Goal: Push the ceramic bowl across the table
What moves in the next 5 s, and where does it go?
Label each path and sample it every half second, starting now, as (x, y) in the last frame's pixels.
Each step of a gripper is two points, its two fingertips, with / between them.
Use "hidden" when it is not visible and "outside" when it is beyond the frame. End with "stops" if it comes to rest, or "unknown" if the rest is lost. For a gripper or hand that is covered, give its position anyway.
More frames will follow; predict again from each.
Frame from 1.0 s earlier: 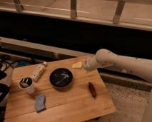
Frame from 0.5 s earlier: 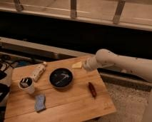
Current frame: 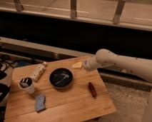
robot's right gripper: (72, 69)/(85, 72) (72, 69)/(85, 72) (73, 69)/(85, 72) (74, 70)/(81, 71) (73, 70)/(76, 70) (67, 70)/(70, 70) (64, 71)/(66, 71) (60, 71)/(63, 70) (58, 70)/(60, 70) (66, 71)/(69, 71) (74, 74)/(76, 74)

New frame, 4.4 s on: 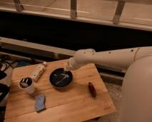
black ceramic bowl: (61, 79) (61, 79) (61, 79) (61, 79) (61, 79) (61, 79) (59, 78) (57, 78) (55, 77) (52, 77) (50, 77)
robot's right gripper: (64, 70)/(67, 70) (74, 74)/(76, 74) (72, 74)/(75, 75) (80, 82)/(82, 83) (79, 84)/(81, 84) (76, 82)/(78, 82) (71, 80)/(73, 81) (68, 79)/(71, 80) (67, 78)/(69, 79) (63, 77)/(66, 77) (58, 76)/(60, 76)

